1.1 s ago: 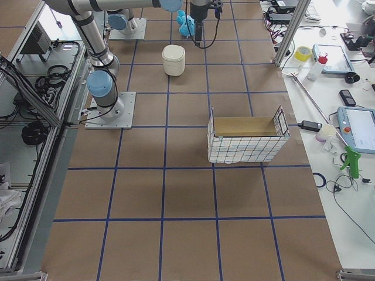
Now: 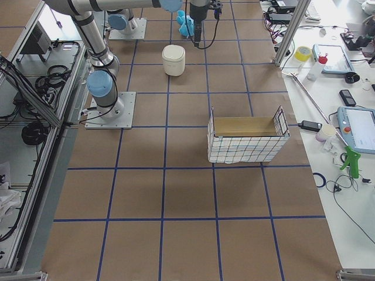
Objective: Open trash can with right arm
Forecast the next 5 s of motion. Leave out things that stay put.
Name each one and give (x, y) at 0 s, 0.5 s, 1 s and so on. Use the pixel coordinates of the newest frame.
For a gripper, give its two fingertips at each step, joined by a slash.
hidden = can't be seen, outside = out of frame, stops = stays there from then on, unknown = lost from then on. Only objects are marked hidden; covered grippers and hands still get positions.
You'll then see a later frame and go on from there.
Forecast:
robot gripper: (196, 47)/(197, 47) (196, 47)/(197, 47) (195, 47)/(197, 47) (195, 47)/(196, 47) (194, 48)/(196, 48) (193, 48)/(194, 48) (189, 48)/(190, 48) (183, 46)/(184, 46) (178, 47)/(179, 47) (175, 51)/(176, 51) (172, 55)/(173, 55)

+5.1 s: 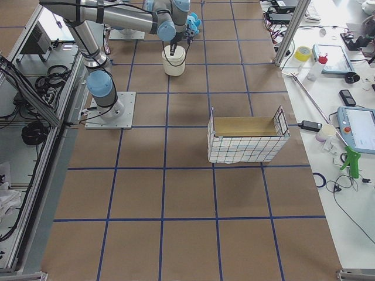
robot gripper: (171, 56)/(172, 56) (170, 57)/(171, 57) (169, 57)/(170, 57) (169, 58)/(170, 58) (177, 55)/(178, 55) (184, 52)/(186, 52) (192, 49)/(194, 49) (194, 51)/(195, 51) stops

